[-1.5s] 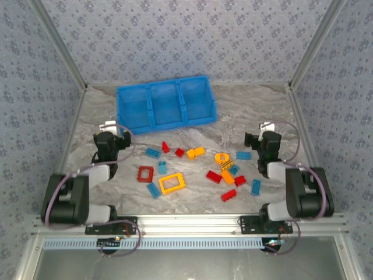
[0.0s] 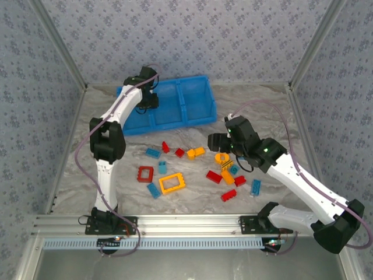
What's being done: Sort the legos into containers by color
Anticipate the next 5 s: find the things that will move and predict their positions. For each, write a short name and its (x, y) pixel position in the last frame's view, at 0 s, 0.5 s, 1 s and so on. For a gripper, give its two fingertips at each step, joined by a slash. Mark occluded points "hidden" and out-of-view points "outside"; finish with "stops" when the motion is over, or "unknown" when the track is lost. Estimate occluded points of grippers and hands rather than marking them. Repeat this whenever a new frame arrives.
blue three-compartment bin: (166, 105) (177, 108) (188, 110) (197, 112) stops
long blue brick: (256, 187) (256, 187) (256, 187) (256, 187) (256, 187) (256, 187) (255, 187) (251, 172) (238, 132) (228, 119) (227, 122)
robot's left gripper: (147, 107)/(152, 107) (153, 106)/(155, 106) (174, 111)/(176, 111) (179, 112)/(181, 112) (181, 111)/(195, 110) (203, 157)/(216, 163) (206, 163)/(218, 169) (205, 161)/(217, 167) (193, 131)/(208, 135) (193, 125)/(209, 128) (177, 147)/(190, 150)
robot's right gripper: (212, 139)/(229, 139) (217, 140)/(234, 141) (227, 143)/(245, 145) (234, 145)/(251, 149) (251, 167)/(265, 175) (252, 180)/(264, 190) (250, 180)/(259, 187) (252, 180)/(257, 184) (232, 119)/(238, 122) (226, 117)/(231, 119) (224, 103)/(235, 107)

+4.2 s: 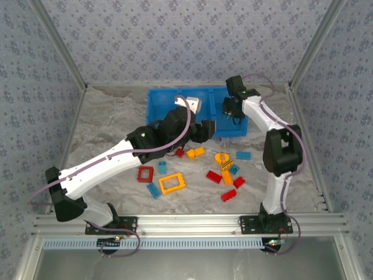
long blue brick: (229, 115) (227, 122) stops
yellow window frame brick: (172, 183) (172, 183) (172, 183) (172, 183) (172, 183) (175, 169) (161, 121) (161, 108) (162, 109) (162, 112) (163, 113)
robot's left gripper: (195, 121)/(211, 123) (190, 130)/(205, 133) (173, 164)/(184, 169) (171, 186)/(179, 193) (169, 188)/(174, 193) (177, 179)/(178, 180) (164, 111)/(165, 111) (166, 106)/(167, 106) (167, 109)/(168, 109) (166, 111)/(169, 110) (166, 106)/(171, 105)
robot's right gripper: (227, 111)/(233, 113) (223, 118)/(232, 120) (223, 105)/(235, 107) (221, 172)/(231, 169) (221, 177)/(230, 174) (219, 176)/(229, 174) (193, 157)/(204, 152) (183, 141)/(196, 135) (185, 139)/(198, 133) (191, 141)/(204, 136) (197, 143)/(211, 139)

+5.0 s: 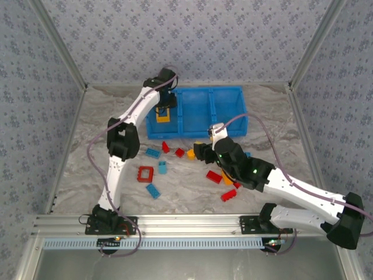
red window frame brick: (145, 174) (145, 174) (145, 174) (145, 167) (149, 158) (167, 139) (185, 120) (199, 106) (200, 108) stops
robot's left gripper: (166, 106)/(171, 105) (148, 101)/(155, 99) (133, 165)/(141, 163) (136, 175)/(140, 174) (144, 146)/(145, 146) (185, 100)/(185, 100) (193, 103)/(194, 103) (193, 108)/(194, 107) (192, 110)/(197, 109) (194, 98)/(207, 96) (193, 144)/(211, 153)
robot's right gripper: (197, 143)/(211, 139) (200, 143)/(214, 138) (169, 171)/(180, 163) (166, 175)/(177, 167) (182, 161)/(194, 154) (219, 119)/(235, 119) (220, 115)/(235, 116) (218, 116)/(232, 117) (218, 117)/(231, 119) (243, 127)/(256, 135) (246, 144)/(253, 158)

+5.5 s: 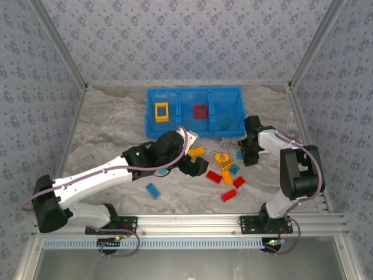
long blue brick: (244, 155) (238, 135) (233, 121) (227, 119) (222, 116) (219, 118) stops
robot's left gripper: (190, 153)/(206, 163) (187, 149)/(204, 158) (200, 131)/(221, 137) (205, 132)/(227, 138) (201, 133)/(222, 138) (172, 140)/(194, 142) (151, 148)/(166, 145) (160, 149)/(171, 145) (162, 147)/(170, 144) (162, 149)/(168, 146) (163, 147)/(167, 146)
robot's right gripper: (242, 150)/(246, 162) (244, 151)/(245, 155) (226, 108)/(230, 111) (220, 112)/(224, 114) (218, 114)/(225, 118) (228, 90)/(237, 94) (202, 148)/(213, 145) (194, 167)/(205, 163) stops

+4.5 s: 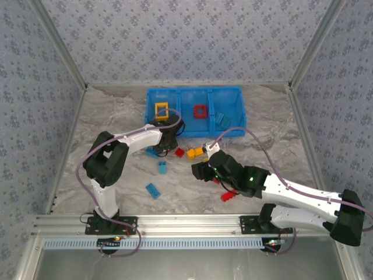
red sloped brick: (166, 147) (166, 148) hidden hidden (201, 119) (200, 125) (199, 125) (199, 125) (199, 125) hidden hidden
robot's left gripper: (161, 149)/(168, 146) (163, 147)/(167, 146) (166, 148)/(169, 147) (187, 125)/(190, 124) (196, 117)/(199, 117) (195, 121)/(203, 121) (192, 110)/(203, 109) (155, 137)/(171, 136) (113, 168)/(128, 164) (113, 170)/(129, 166) (154, 148)/(171, 147)
robot's right gripper: (194, 165)/(204, 161) (194, 164)/(205, 160) (195, 163)/(206, 159) (205, 145)/(217, 143) (213, 131)/(225, 132) (212, 133)/(224, 134) (214, 136)/(227, 137) (185, 159)/(198, 155) (152, 168)/(169, 167) (160, 166)/(167, 166) (184, 143)/(191, 143)

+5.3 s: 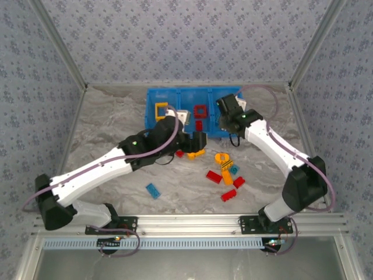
small yellow brick: (191, 154) (191, 154) (191, 154) (191, 154) (191, 154) (191, 154) hidden hidden hidden (171, 111) (173, 114)
robot's left gripper: (186, 135)/(203, 137) (202, 137)/(219, 140) (193, 142)/(210, 144) (180, 156)/(196, 150) (184, 159)/(195, 151) (187, 158)/(192, 154) (170, 133)/(175, 129) (165, 108)/(170, 104) (168, 106)/(173, 103) (162, 110)/(172, 104) (157, 105)/(168, 99)
robot's right gripper: (225, 122)/(232, 124) (230, 123)/(236, 125) (229, 123)/(239, 126) (228, 118)/(242, 121) (224, 160)/(236, 158) (220, 162)/(232, 160) (196, 162)/(207, 156) (171, 139)/(185, 134) (158, 130)/(173, 125) (166, 133)/(181, 128) (181, 144)/(194, 140)

